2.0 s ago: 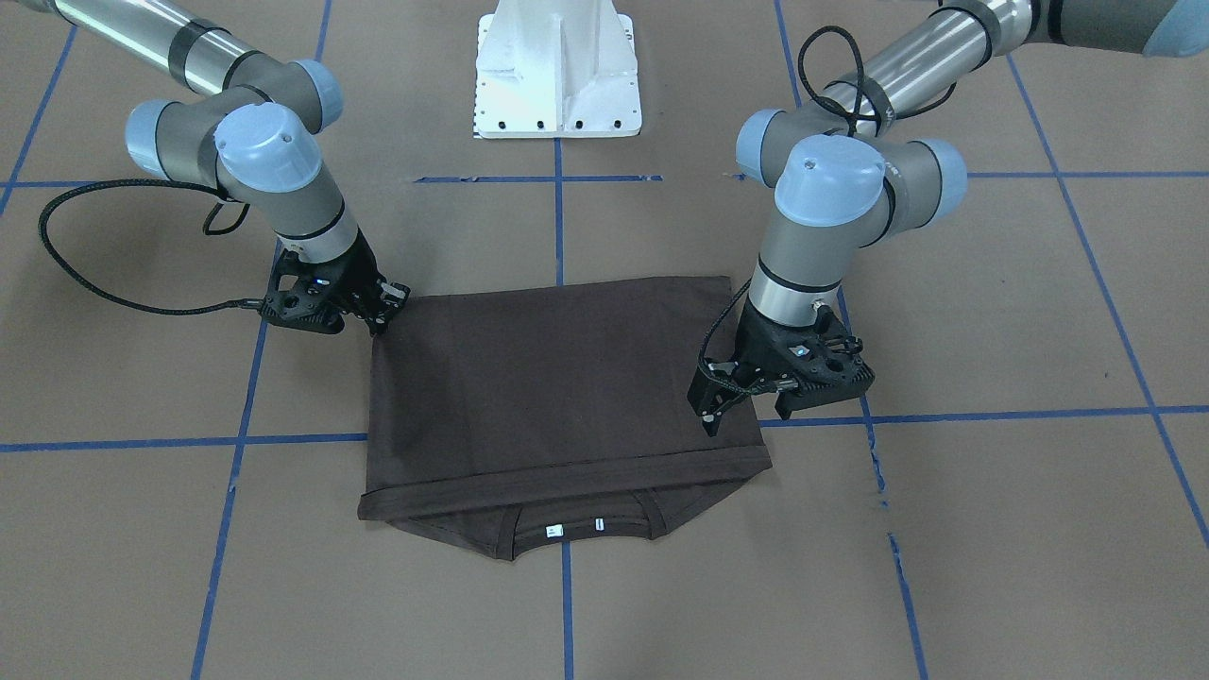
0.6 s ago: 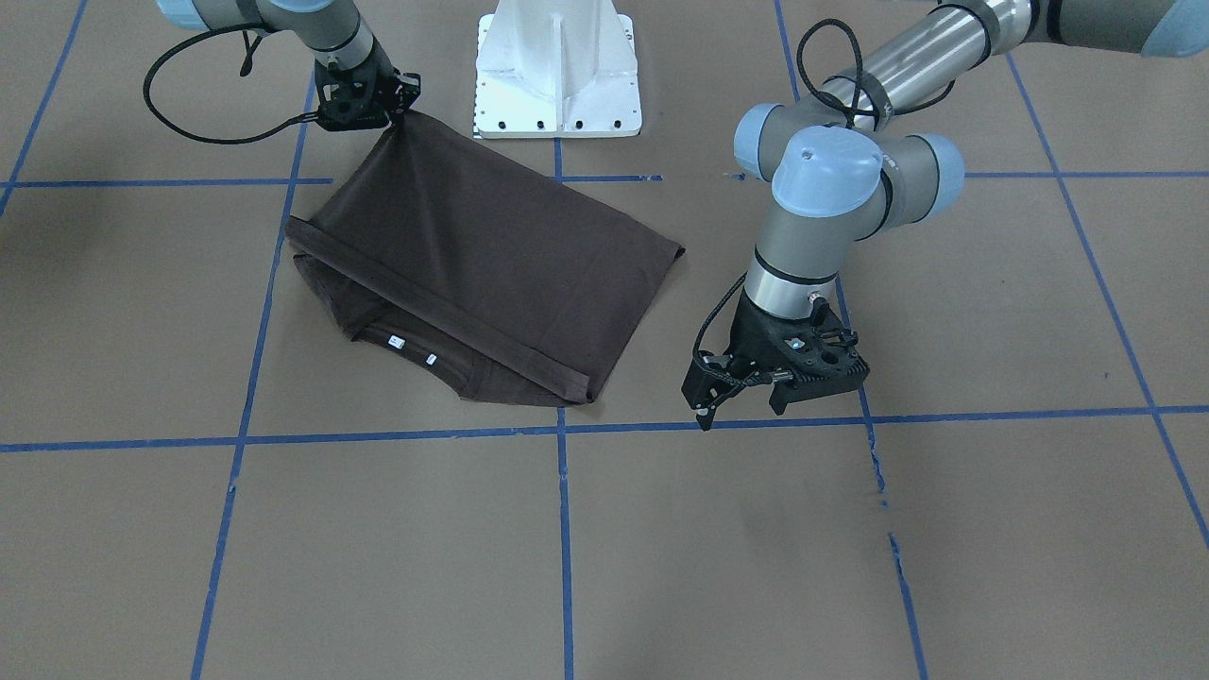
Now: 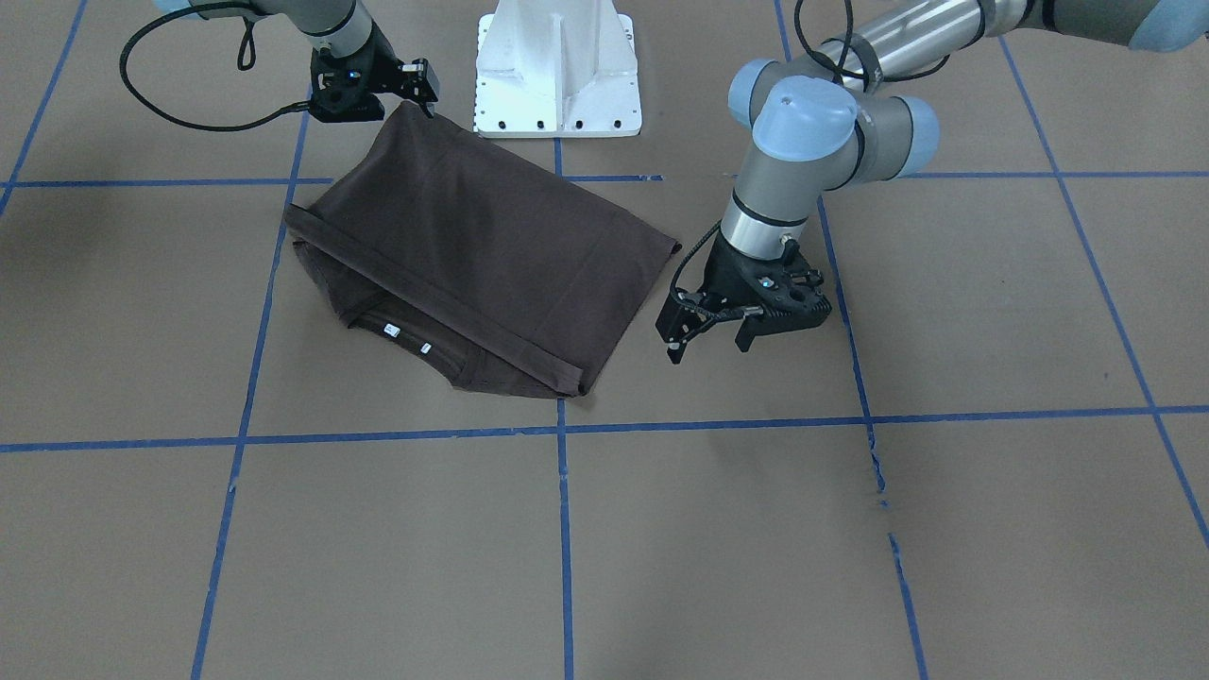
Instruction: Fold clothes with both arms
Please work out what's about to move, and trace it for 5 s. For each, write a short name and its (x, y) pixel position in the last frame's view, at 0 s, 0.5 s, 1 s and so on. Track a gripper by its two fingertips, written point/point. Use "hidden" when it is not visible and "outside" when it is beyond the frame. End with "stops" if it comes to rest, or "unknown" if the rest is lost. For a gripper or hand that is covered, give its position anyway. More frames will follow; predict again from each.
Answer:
dark brown T-shirt: (478, 259) (478, 259) (478, 259) (483, 266) (494, 282) (505, 298) (517, 321) (530, 348) (543, 376) (548, 385) (548, 385)
robot's left gripper: (739, 355)/(676, 365) (688, 249)/(635, 265) (677, 242)/(631, 262) (667, 256)/(647, 264) (661, 264)/(659, 264) (675, 324)/(673, 325) (700, 444)/(698, 444) (659, 516)/(658, 516) (676, 549)/(659, 554) (741, 504)/(672, 516) (765, 395)/(688, 401)
robot's right gripper: (428, 115)/(387, 117) (435, 152)/(377, 155) (428, 166)/(369, 168) (426, 168)/(368, 170) (425, 169)/(366, 171) (424, 171)/(365, 172) (417, 185)/(358, 185) (414, 192)/(355, 191) (414, 197)/(355, 196) (442, 223)/(379, 219) (488, 235)/(425, 230)

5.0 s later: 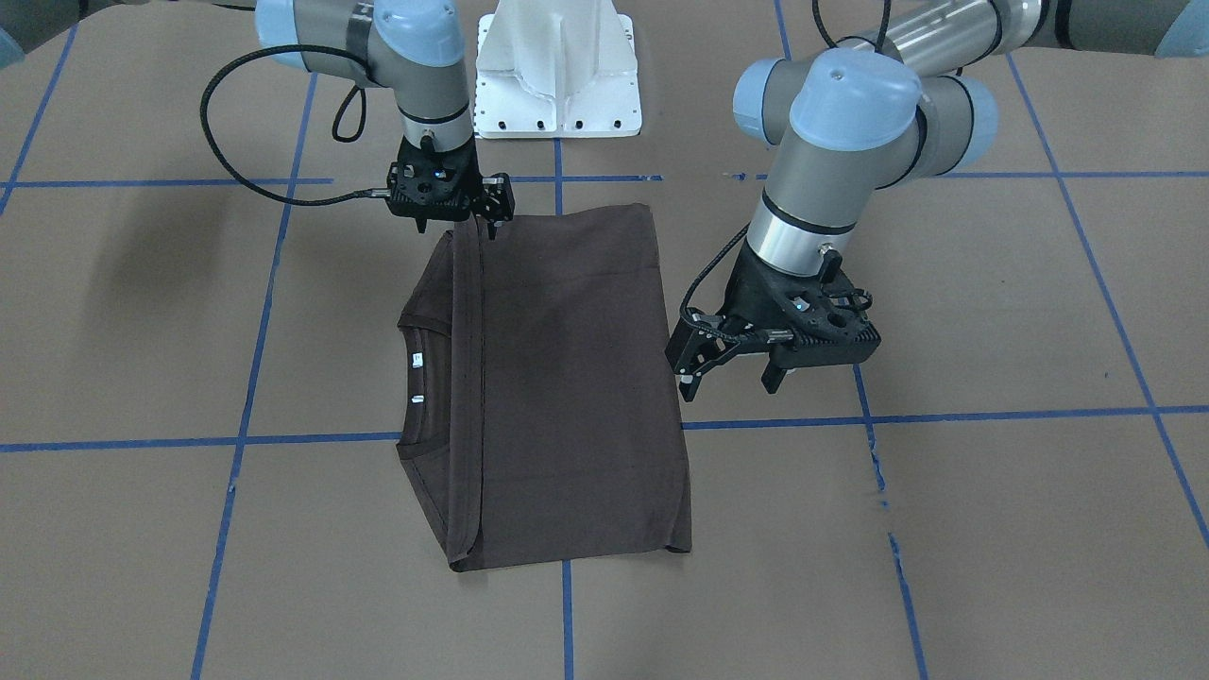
robot's left gripper: (765, 393)/(688, 400) (762, 382)/(685, 387) (754, 380)/(679, 384) (750, 378)/(675, 382) (747, 377)/(672, 380) (740, 371)/(664, 374) (732, 367)/(658, 371) (707, 325)/(646, 335) (672, 242)/(627, 262) (657, 222)/(616, 244) (658, 224)/(622, 245)
robot's right gripper: (489, 236)/(426, 230) (501, 232)/(440, 226) (489, 228)/(429, 223) (479, 233)/(418, 228) (467, 236)/(406, 231) (422, 235)/(359, 230) (402, 236)/(336, 230) (441, 225)/(374, 225) (464, 219)/(398, 221) stops

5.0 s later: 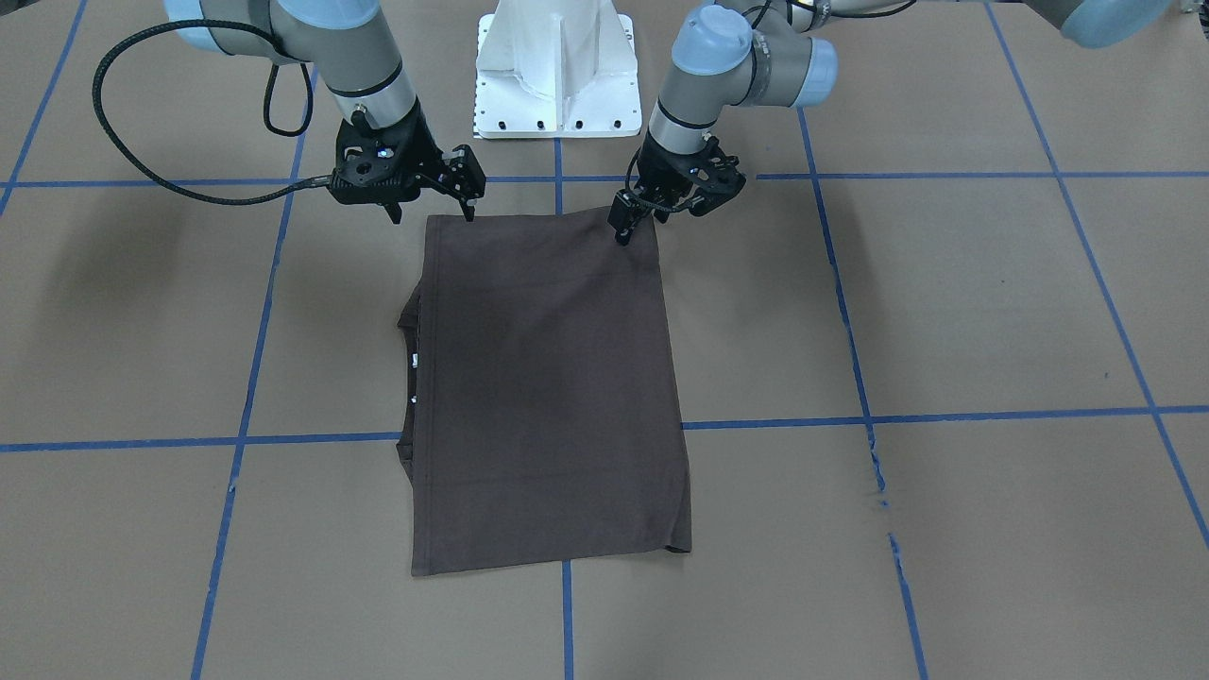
robot's left gripper: (658, 224)/(622, 245) (657, 222)/(622, 242) (648, 221)/(621, 235) (633, 219)/(632, 220) (629, 209)/(627, 209) stops
robot's right gripper: (468, 218)/(402, 220) (469, 216)/(402, 219) (467, 216)/(401, 219) (468, 215)/(401, 218) (483, 207)/(423, 197) (483, 218)/(431, 200) (469, 241)/(418, 221) (466, 250)/(415, 228) (466, 250)/(417, 228) (453, 244)/(436, 236) (450, 240)/(446, 238)

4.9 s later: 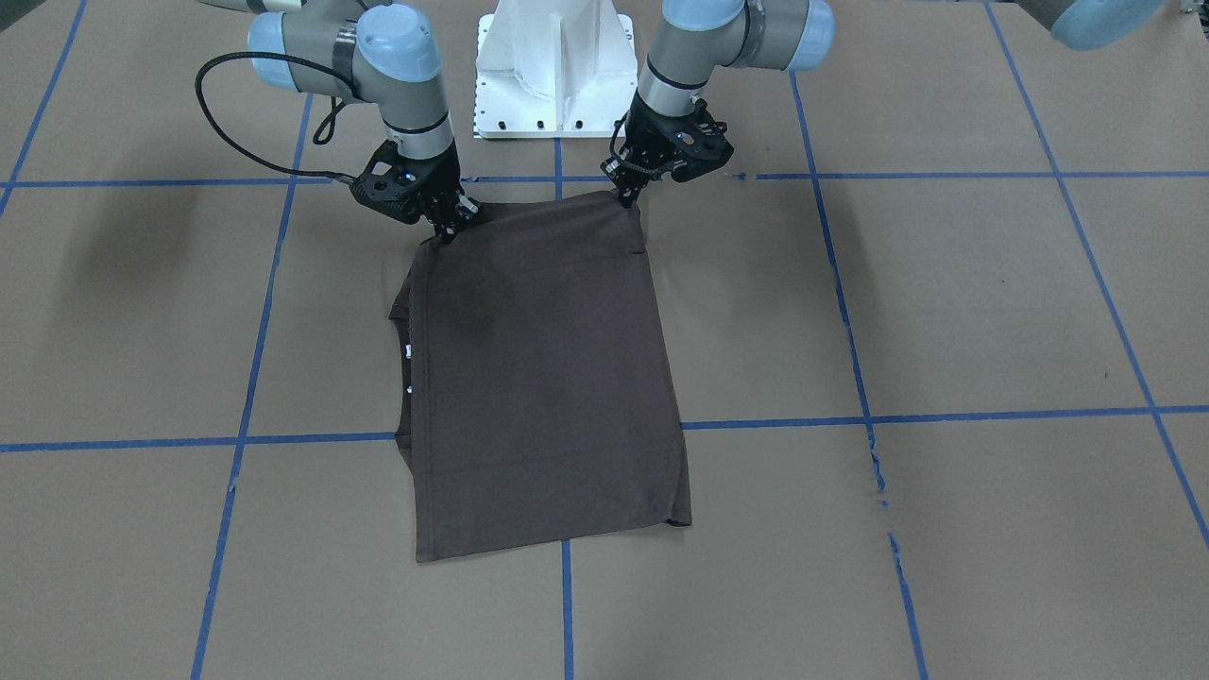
dark brown T-shirt: (542, 376) (547, 349) (552, 322) (559, 302) (565, 285) (571, 297) (576, 332) (569, 345) (563, 353) stops
robot's left gripper: (626, 208)/(625, 208) (626, 201)/(625, 202) (609, 129)/(607, 129) (609, 84)/(607, 84) (628, 145)/(627, 145) (642, 215)/(641, 216) (653, 267)/(652, 268) (713, 397)/(694, 404) (741, 411)/(682, 424) (771, 383)/(706, 392) (1018, 375)/(930, 371)
robot's right gripper: (449, 240)/(444, 238) (457, 232)/(452, 230) (467, 179)/(463, 178) (467, 141)/(462, 140) (481, 200)/(476, 199) (472, 276)/(467, 275) (482, 320)/(477, 319) (473, 391)/(459, 385) (465, 426)/(403, 404) (438, 442)/(370, 421) (204, 441)/(115, 432)

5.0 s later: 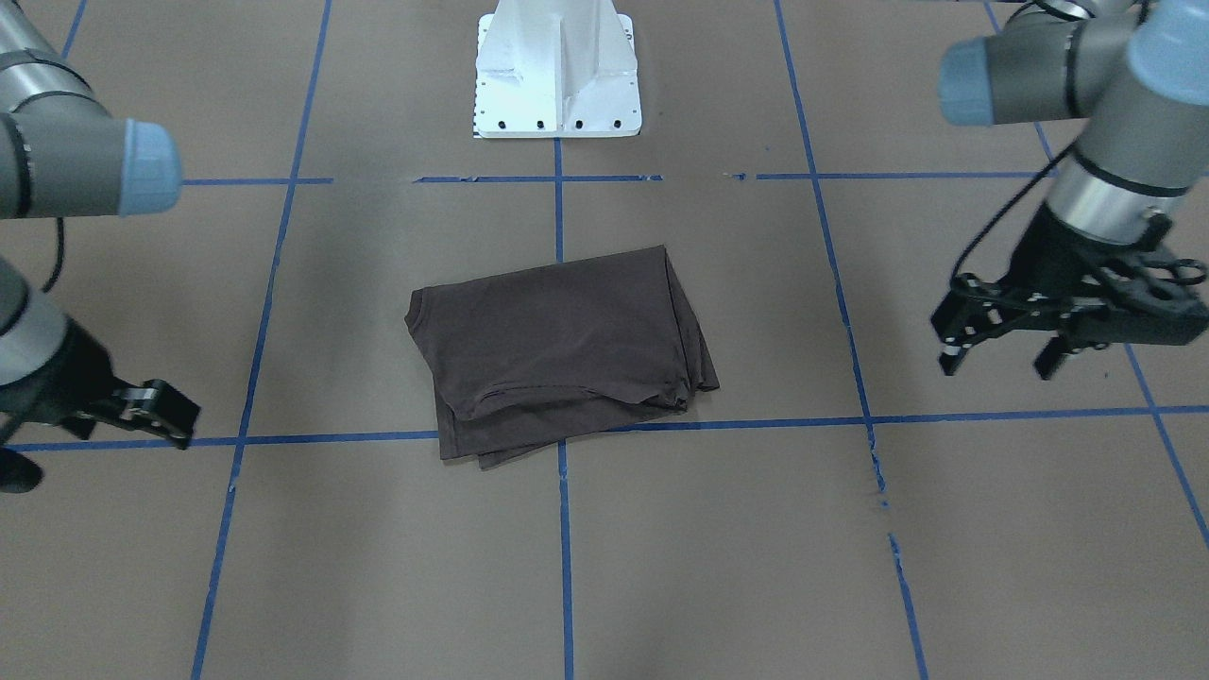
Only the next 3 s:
robot's left gripper: (1033, 375)/(944, 371) outside outside outside outside stops
robot's right gripper: (190, 440)/(100, 431) outside outside outside outside outside outside

